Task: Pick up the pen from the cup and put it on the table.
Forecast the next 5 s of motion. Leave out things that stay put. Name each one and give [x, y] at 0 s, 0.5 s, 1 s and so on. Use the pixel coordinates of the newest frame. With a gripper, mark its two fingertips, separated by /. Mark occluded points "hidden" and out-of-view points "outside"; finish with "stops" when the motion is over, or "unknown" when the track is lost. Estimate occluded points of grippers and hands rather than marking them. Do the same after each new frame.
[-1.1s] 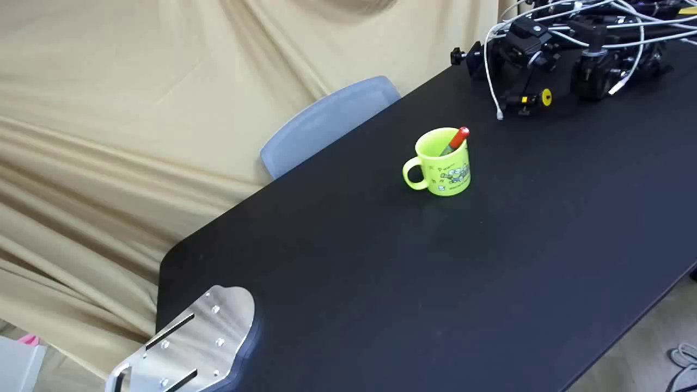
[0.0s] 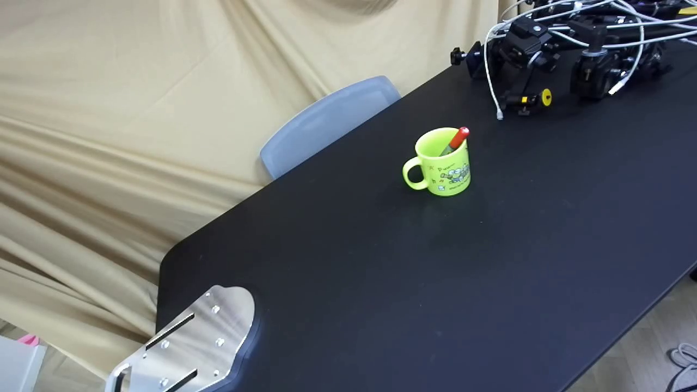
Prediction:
pen with red cap: [446, 152] [446, 152] [446, 152] [446, 152] [446, 152] [446, 152] [446, 152] [446, 152] [446, 153] [446, 147] [452, 121]
black robot gripper: outside outside [522, 48]/[566, 27] [501, 56]/[549, 35] [488, 80]/[532, 56] [464, 122]/[502, 92] [453, 140]/[483, 113] [452, 144]/[473, 124] [456, 142]/[464, 132] [457, 133]/[464, 123] [462, 101]/[470, 92]

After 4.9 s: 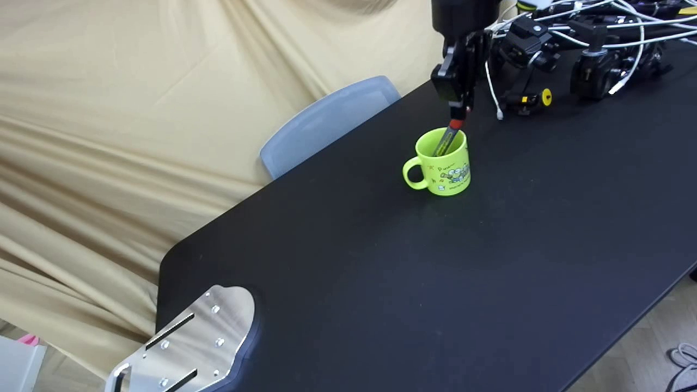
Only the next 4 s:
pen with red cap: [448, 136] [464, 81] [487, 62] [508, 77] [525, 102] [528, 123] [518, 129] [508, 131] [500, 133]
black robot gripper: [457, 118]/[465, 109] [475, 55]/[483, 48] [501, 35]/[509, 29] [523, 54]/[531, 47] [540, 83]/[547, 76] [543, 108]/[549, 100] [531, 115]/[537, 107] [519, 121]/[530, 110] [510, 127]/[526, 113]

